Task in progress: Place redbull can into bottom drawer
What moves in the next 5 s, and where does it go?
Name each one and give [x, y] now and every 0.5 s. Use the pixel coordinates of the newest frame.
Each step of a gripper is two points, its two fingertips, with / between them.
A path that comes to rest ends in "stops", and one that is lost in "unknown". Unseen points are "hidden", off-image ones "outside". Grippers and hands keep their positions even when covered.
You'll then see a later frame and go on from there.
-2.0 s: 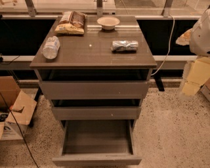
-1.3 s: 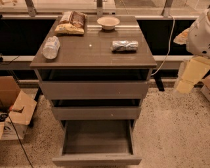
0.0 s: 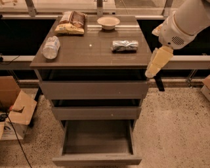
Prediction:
robot gripper with yellow fingers: [148, 76]/[153, 32] [143, 72]/[147, 31] [137, 66]/[142, 28] [133, 63]/[139, 28] [130, 61]/[135, 30] [129, 62]/[134, 33] [128, 63]/[133, 35] [126, 62]/[130, 37] [125, 59]/[128, 40] [125, 57]/[126, 43] [126, 52]/[127, 40]

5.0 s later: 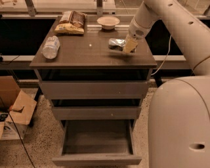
silver Red Bull can: [122, 46] [126, 39] [131, 44] [129, 67] [127, 91] [127, 98] [127, 106] [122, 111] [117, 116] [113, 122] [112, 127]
robot gripper with yellow fingers: [126, 52]/[127, 40] [131, 48]/[132, 34] [137, 53]/[137, 38] [134, 77]/[135, 63] [131, 100]/[133, 88] [130, 108]/[133, 96] [130, 115]/[132, 104] [125, 120]/[127, 109] [120, 124]/[122, 115] [116, 129]/[118, 120] [115, 134]/[117, 125]

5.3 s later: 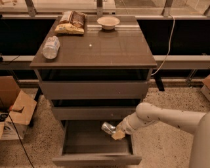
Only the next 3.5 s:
silver Red Bull can: [111, 130] [110, 131] [111, 132] [111, 133] [110, 135] [108, 137] [107, 138] [107, 138]
robot gripper with yellow fingers: [114, 138]/[116, 129] [113, 139]/[115, 131] [113, 140]/[115, 132] [113, 141]/[115, 133] [112, 143]/[114, 135] [110, 144]/[112, 136] [109, 145]/[111, 138] [108, 145]/[111, 138]

